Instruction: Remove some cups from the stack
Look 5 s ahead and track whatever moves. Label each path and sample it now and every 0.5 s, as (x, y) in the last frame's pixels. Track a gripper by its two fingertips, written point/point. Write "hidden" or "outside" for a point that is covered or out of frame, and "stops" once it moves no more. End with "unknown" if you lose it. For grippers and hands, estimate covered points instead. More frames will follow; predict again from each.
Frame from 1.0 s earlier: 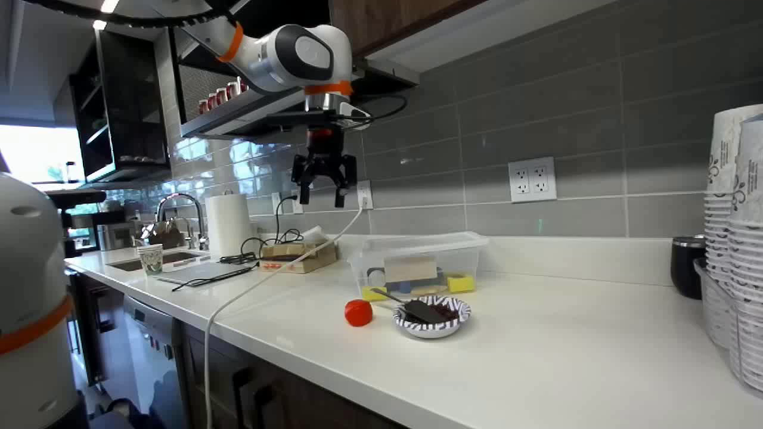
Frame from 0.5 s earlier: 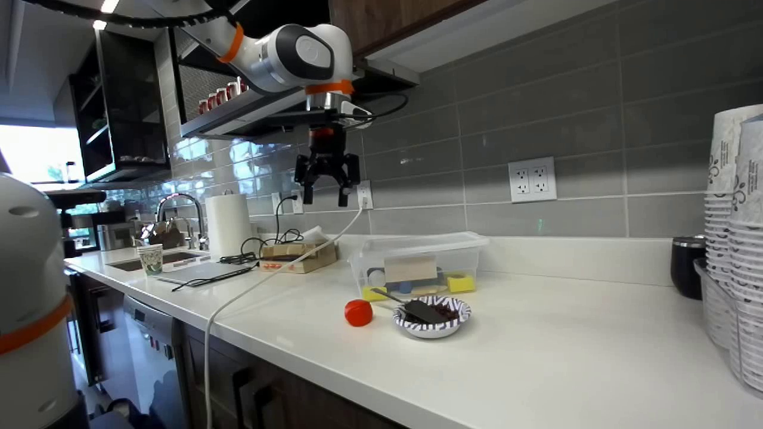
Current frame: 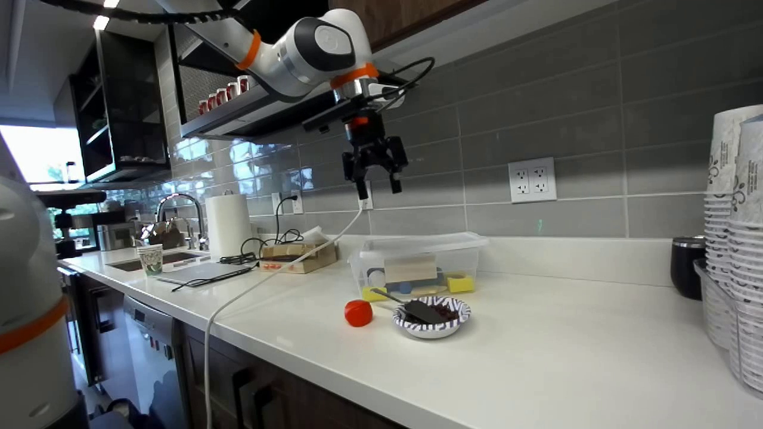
nested patterned paper cups: (758, 173) (758, 173) (758, 173) (758, 173) (758, 173) (758, 173) (758, 173) (758, 173) (758, 173) (758, 172) (751, 146)
gripper: (398, 193)/(366, 199) (470, 167)/(440, 181) (543, 138)/(515, 156) (609, 113)/(589, 131) (676, 41)/(671, 63) outside (749, 103)/outside (750, 121)/outside outside outside outside

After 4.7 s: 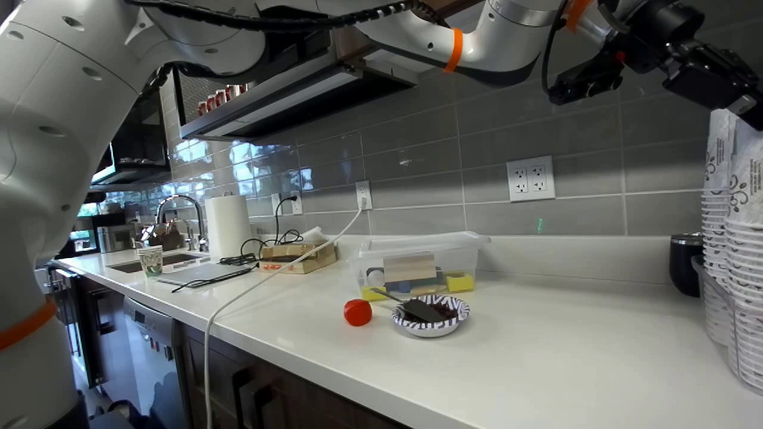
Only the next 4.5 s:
nested patterned paper cups: (758, 172) (747, 133) (736, 94) (726, 75) (708, 60) (639, 74) (575, 94) (554, 158) (532, 222) (517, 265)
gripper: outside (760, 100)/(760, 99) (727, 46)/(728, 45) (719, 39)/(720, 39) outside outside (577, 39)/(577, 40) (576, 76)/(576, 77) (548, 178)/(548, 178) (498, 244)/(499, 243)

